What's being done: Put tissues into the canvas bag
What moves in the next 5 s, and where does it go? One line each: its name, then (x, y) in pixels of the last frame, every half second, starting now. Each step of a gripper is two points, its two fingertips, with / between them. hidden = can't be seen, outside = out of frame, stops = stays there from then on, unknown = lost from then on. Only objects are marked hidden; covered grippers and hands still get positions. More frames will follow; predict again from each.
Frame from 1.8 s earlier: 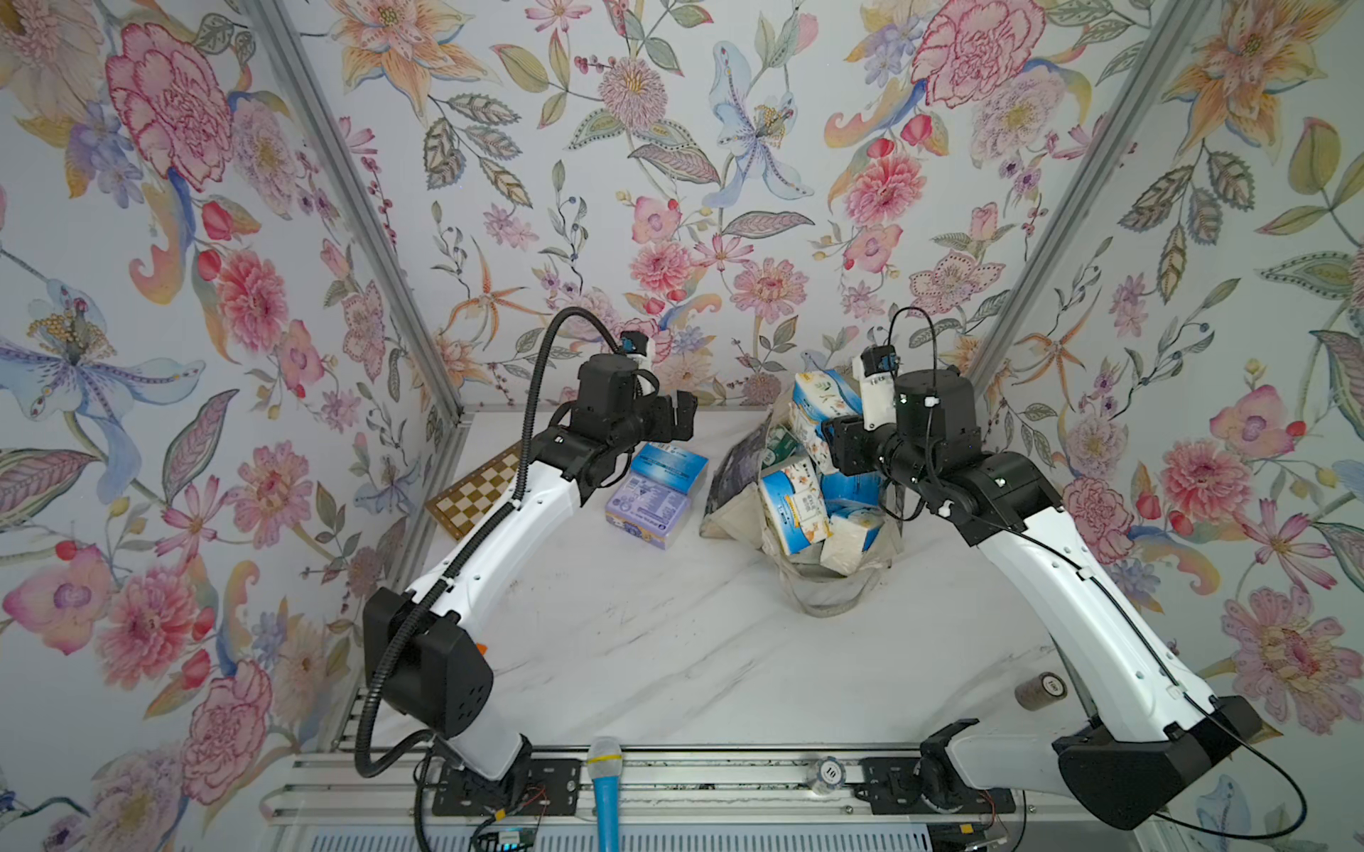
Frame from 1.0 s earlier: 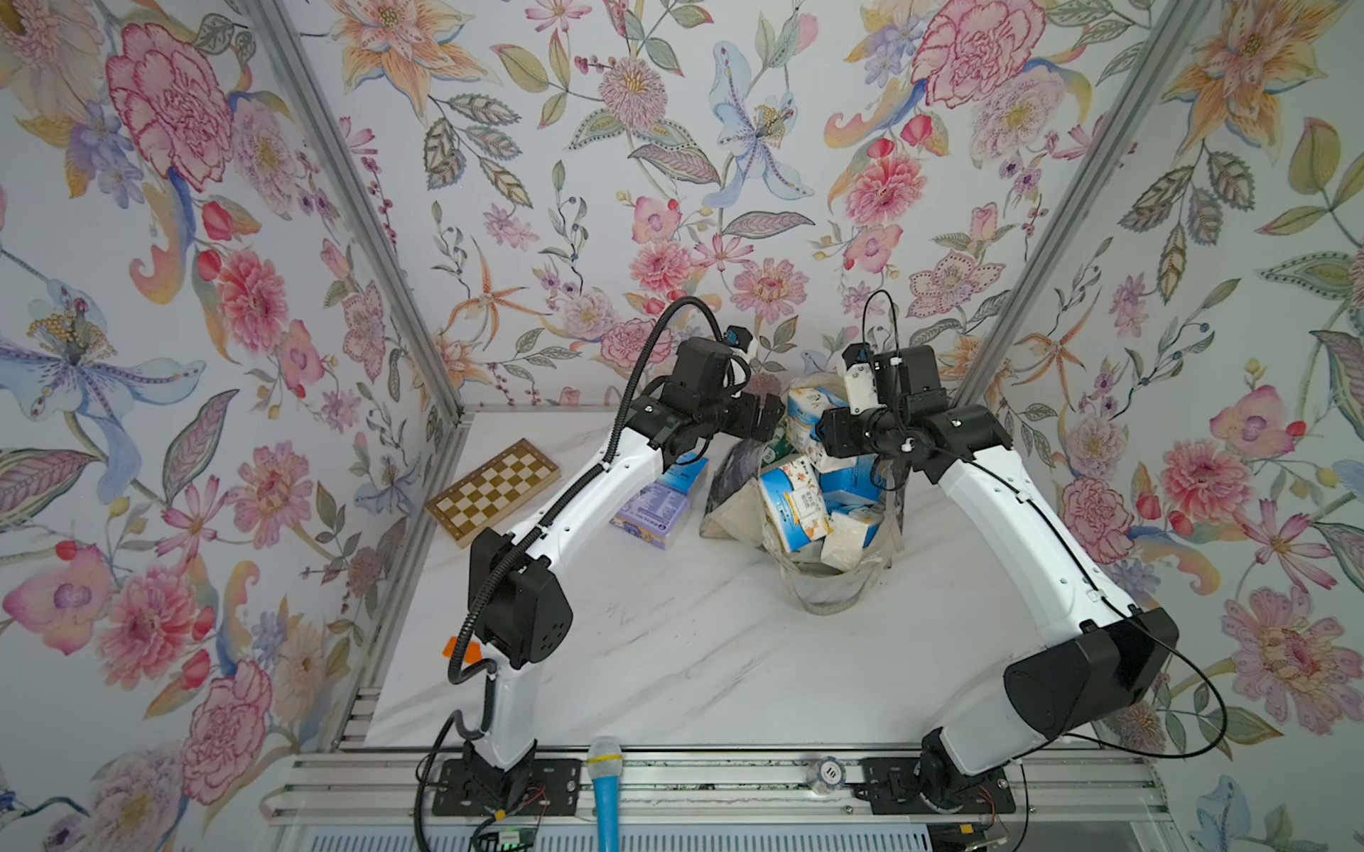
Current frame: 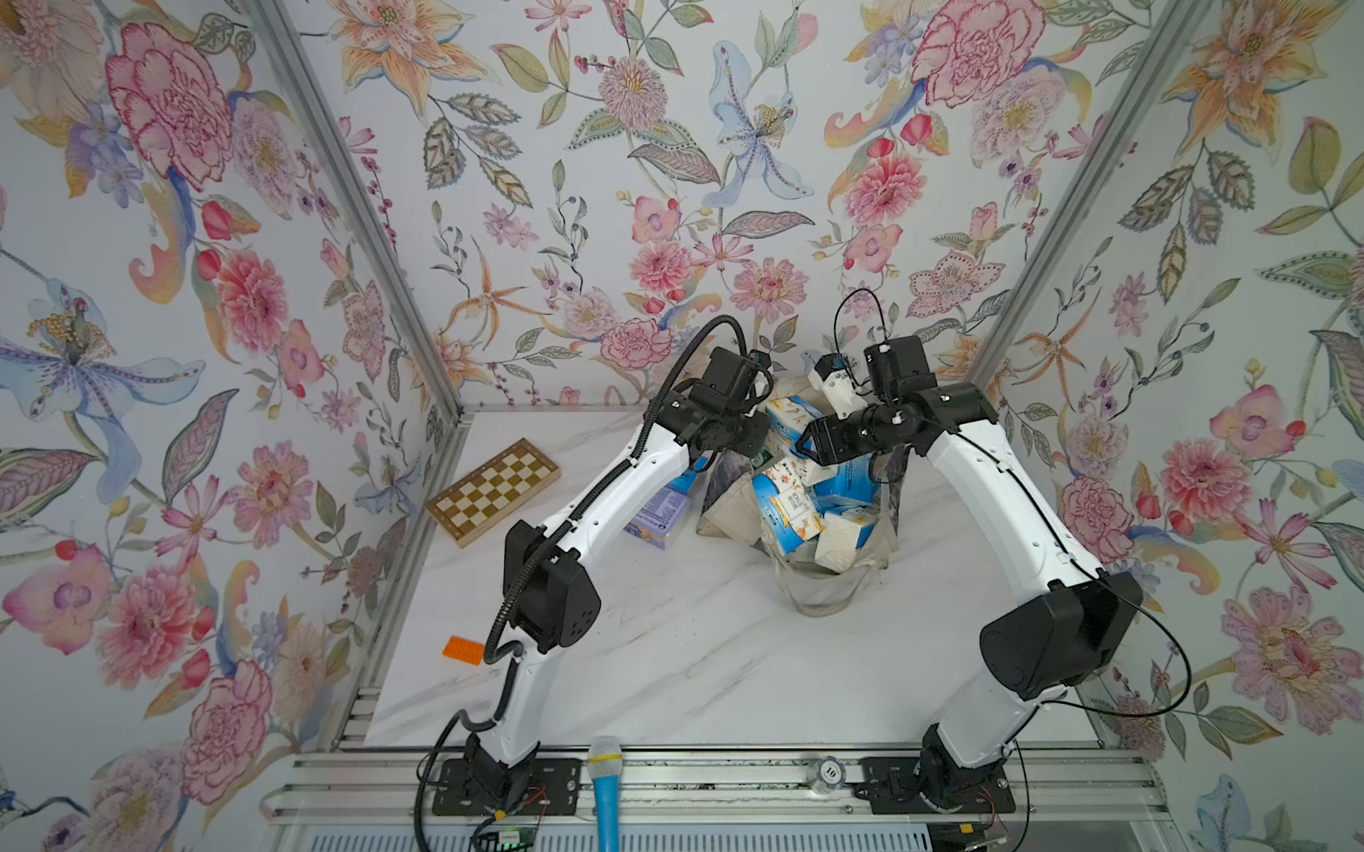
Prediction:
blue and white tissue pack: (799, 428) (791, 431) (787, 433) (791, 437) (789, 437) (780, 438) (780, 445) (780, 422) (765, 424) (765, 439) (764, 441)
robot's left gripper: (751, 427)/(753, 428) (739, 421)/(743, 422) (740, 419)/(745, 421) (740, 419)/(745, 420) (737, 419)/(742, 420) (732, 418)/(737, 420) stops
robot's right gripper: (796, 446)/(821, 437) (781, 469)/(801, 459) (778, 472)/(812, 461) (782, 453)/(821, 439) (784, 451)/(808, 443) (770, 450)/(788, 443) (776, 460)/(798, 441) (785, 446)/(807, 422) (770, 447)/(788, 422) (773, 461)/(783, 433) (765, 453)/(767, 426)

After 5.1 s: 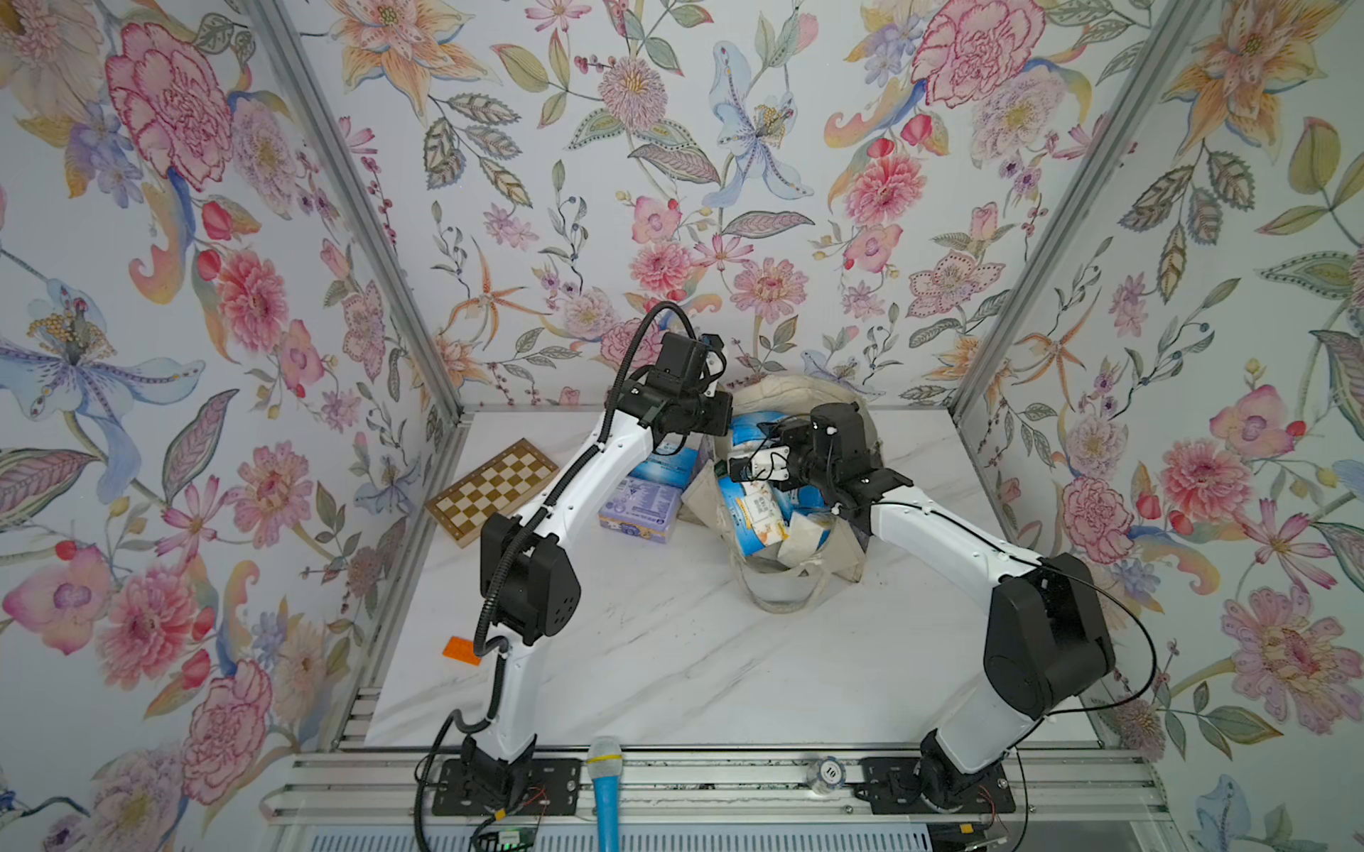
robot's left gripper: (722, 411)/(728, 412) (722, 405)/(728, 406) (723, 402)/(729, 403) (723, 402)/(729, 403) (723, 403)/(729, 404) (723, 403)/(729, 404) (724, 403)/(730, 404) (723, 403)/(729, 404) (707, 404)/(713, 405) (692, 402)/(695, 403) (695, 400)/(709, 404)
robot's right gripper: (759, 452)/(760, 425) (762, 454)/(773, 404) (806, 418)/(841, 377) (845, 433)/(879, 427) (833, 458)/(855, 461) (840, 469)/(860, 472) (826, 478)/(844, 481) (858, 491)/(859, 491) (899, 503)/(900, 503) (916, 502)/(917, 502) (918, 505)/(918, 505)

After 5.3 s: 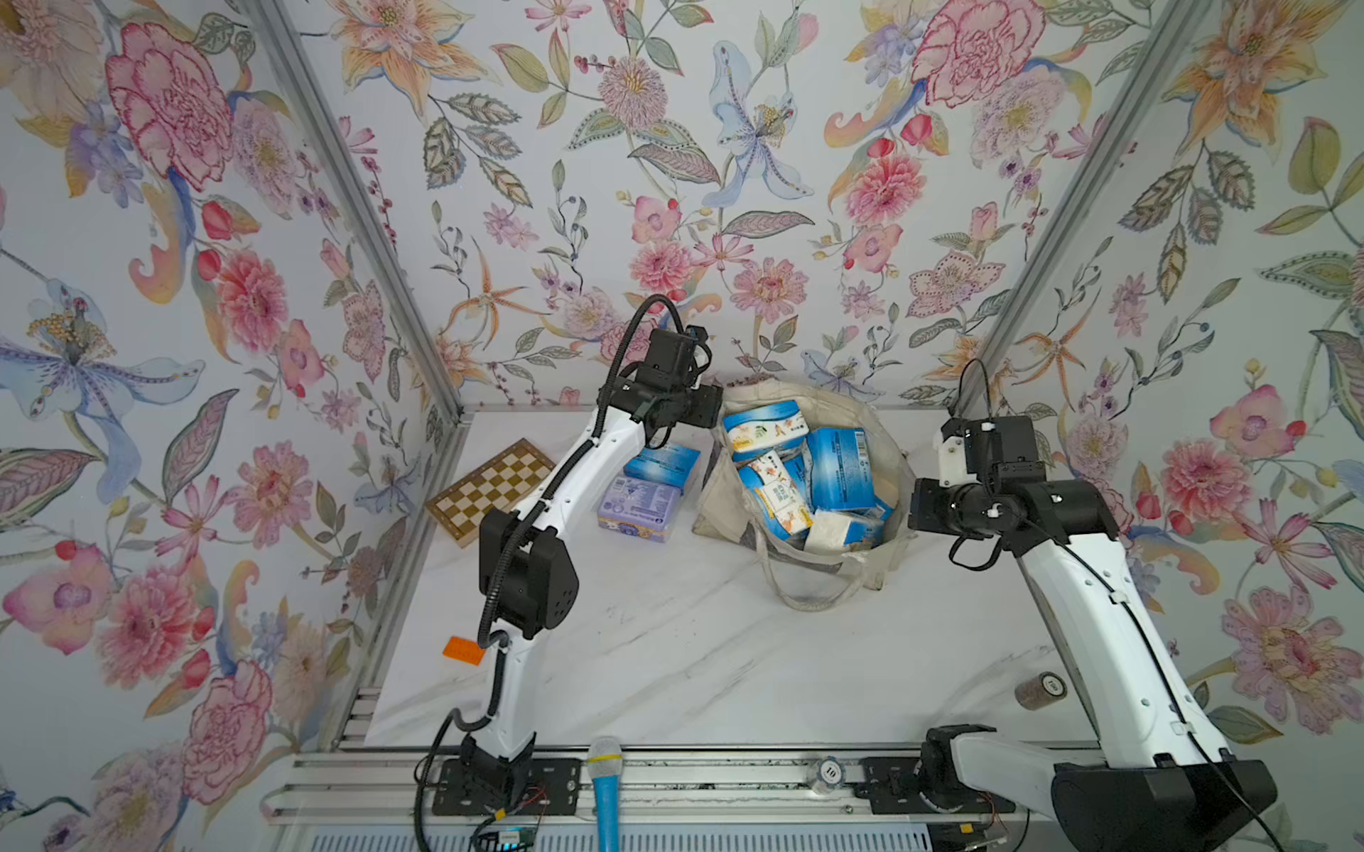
purple tissue pack: (637, 507) (637, 507) (637, 507) (637, 507) (637, 508) (637, 511) (629, 525) (618, 532) (618, 530) stops
robot's left gripper: (685, 395)/(718, 402) (644, 402)/(687, 409) (639, 416)/(689, 420) (632, 397)/(674, 399) (624, 474)/(657, 475) (632, 498)/(663, 502) (612, 513)/(642, 523) (573, 526)/(607, 532) (599, 516)/(629, 509) (591, 539)/(622, 531) (595, 538)/(612, 533)

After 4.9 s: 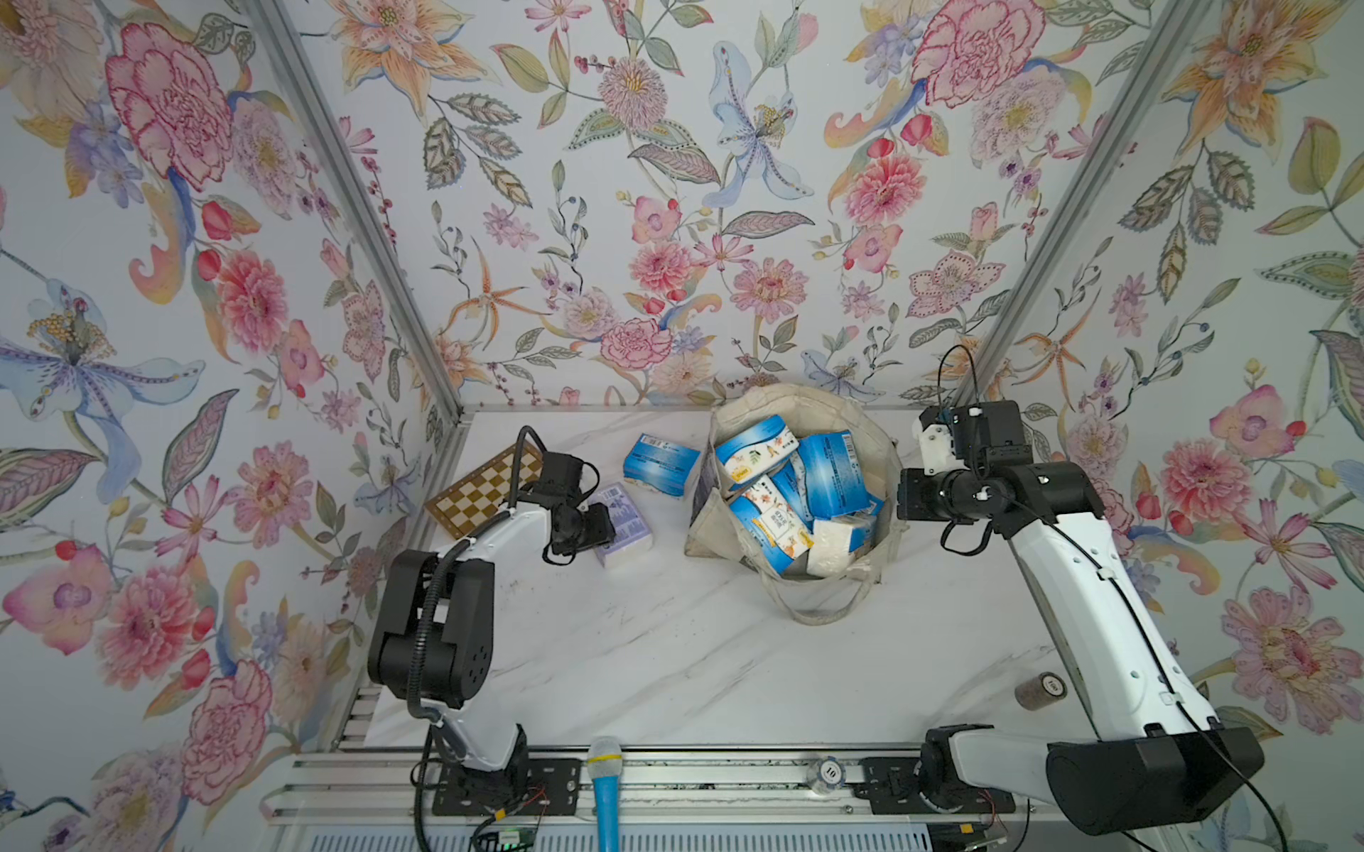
purple tissue pack: (618, 526) (610, 497) (603, 468) (670, 462) (756, 461) (842, 460) (853, 483) stops
robot's left gripper: (591, 540)/(615, 533) (601, 532)/(602, 531) (589, 496)/(590, 496) (610, 401)/(611, 400) (769, 370)/(770, 370) (817, 455)/(818, 455) (828, 485)/(829, 485) (867, 481)/(868, 482) (880, 487)/(880, 487) (857, 468)/(875, 473) (806, 385)/(835, 394)
robot's right gripper: (898, 492)/(898, 492) (898, 492)/(898, 492) (898, 492)/(898, 492) (898, 492)/(898, 492) (897, 488)/(897, 488) (894, 485)/(894, 485) (893, 482)/(893, 482) (880, 478)/(880, 478) stops

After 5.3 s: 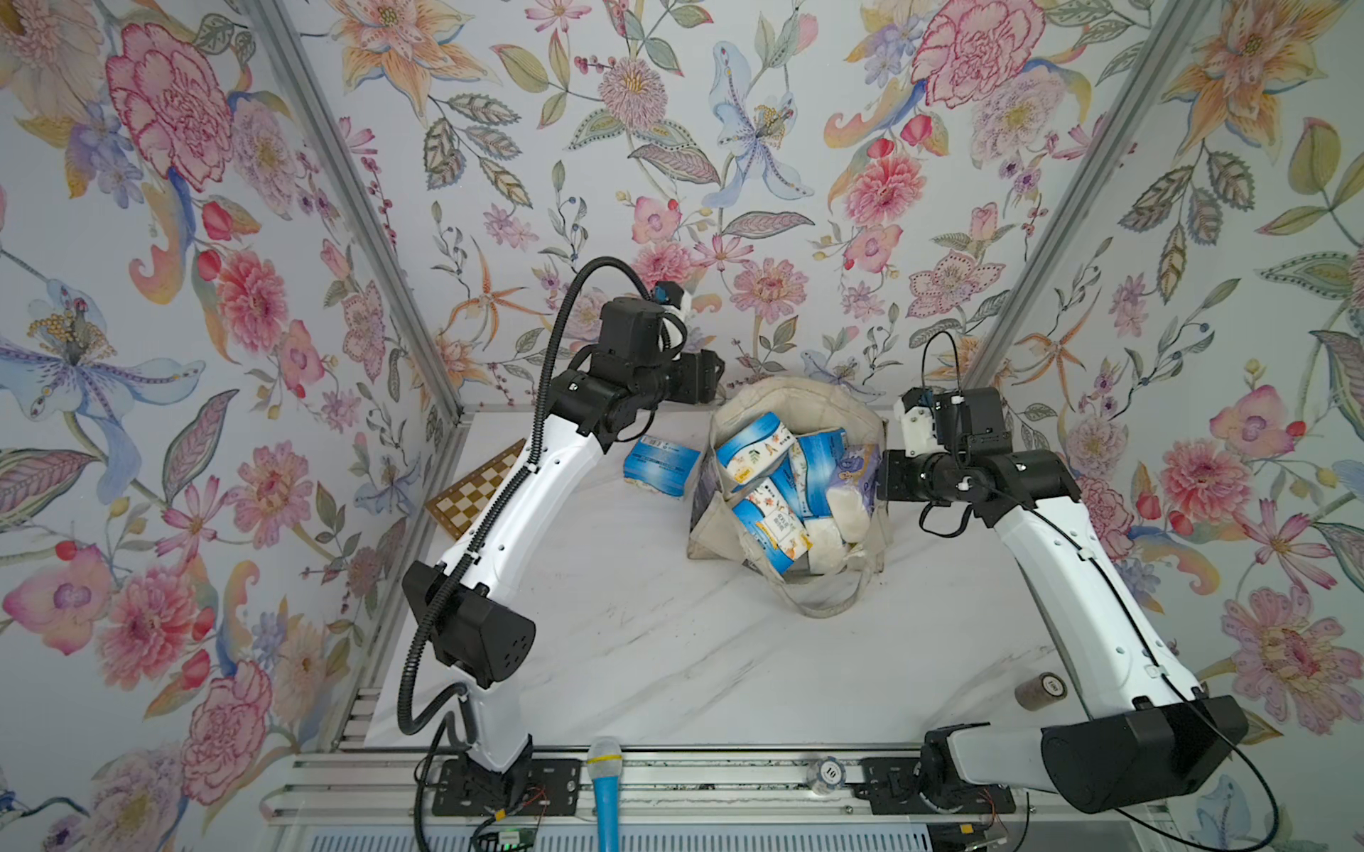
blue tissue pack: (661, 466) (661, 466) (664, 468) (665, 479) (655, 492) (642, 506) (629, 520) stops
robot's left gripper: (682, 362)/(724, 367) (648, 437)/(679, 439) (670, 412)/(700, 414) (671, 447)/(695, 451) (649, 486)/(670, 493) (620, 490)/(648, 494) (614, 542)/(633, 538) (592, 539)/(619, 531) (593, 538)/(616, 529) (607, 527)/(608, 526) (605, 506)/(606, 506)

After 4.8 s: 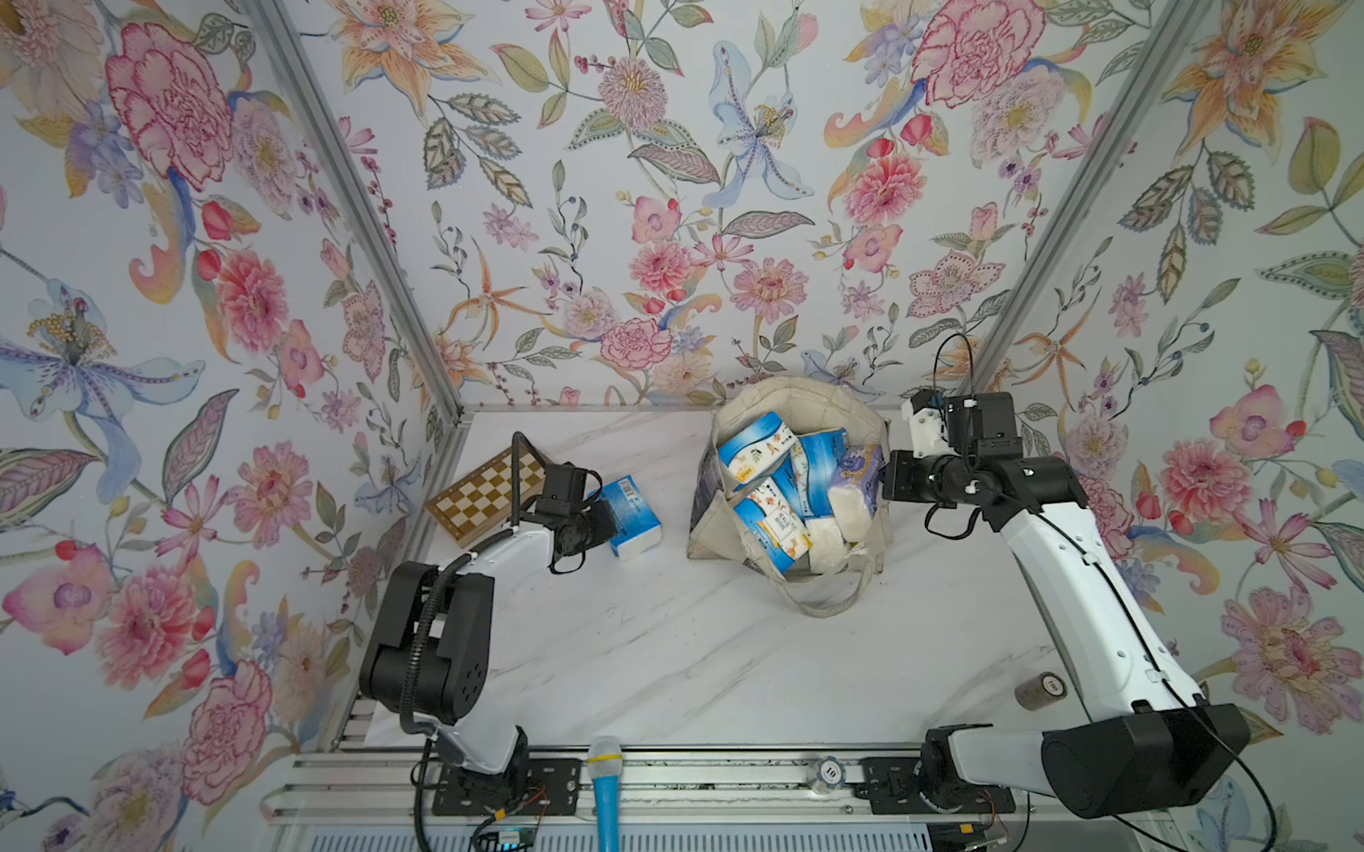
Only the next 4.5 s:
blue tissue pack: (627, 518) (614, 527) (602, 537) (597, 541) (597, 541) (597, 541) (597, 541) (595, 497) (680, 389) (829, 413)
robot's left gripper: (607, 526)/(608, 526) (595, 445)/(596, 445) (571, 482)/(609, 471) (560, 550)/(606, 523) (567, 542)/(608, 511) (573, 547)/(614, 516) (576, 542)/(609, 522) (578, 518)/(594, 511) (662, 379)/(682, 378) (814, 425)/(831, 430)

